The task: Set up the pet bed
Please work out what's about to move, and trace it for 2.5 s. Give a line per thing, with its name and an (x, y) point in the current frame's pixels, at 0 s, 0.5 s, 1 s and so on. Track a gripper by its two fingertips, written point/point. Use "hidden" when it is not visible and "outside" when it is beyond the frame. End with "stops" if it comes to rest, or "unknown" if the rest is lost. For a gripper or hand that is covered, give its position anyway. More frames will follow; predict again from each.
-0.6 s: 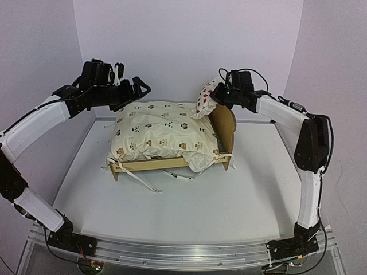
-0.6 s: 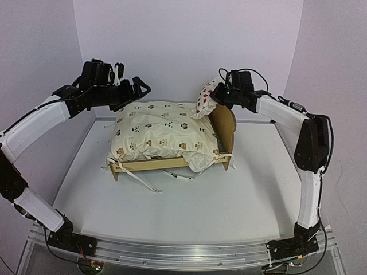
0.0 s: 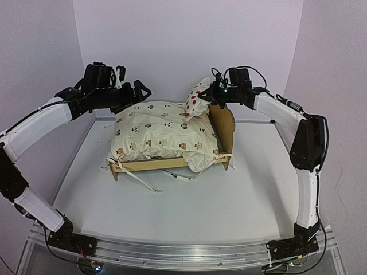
white pillow with red dots: (197, 99) (200, 107) (203, 108) stops
robot's left gripper: (131, 103)/(150, 93) (132, 105)/(151, 96) (127, 106)/(148, 97) (110, 119)/(131, 113) (100, 143)/(122, 139) (99, 143)/(121, 139)
robot's right gripper: (199, 96)/(199, 96) (199, 96)/(208, 105) (228, 71)/(245, 82) (246, 133)/(265, 139) (250, 153)/(268, 158) (248, 154)/(265, 158)

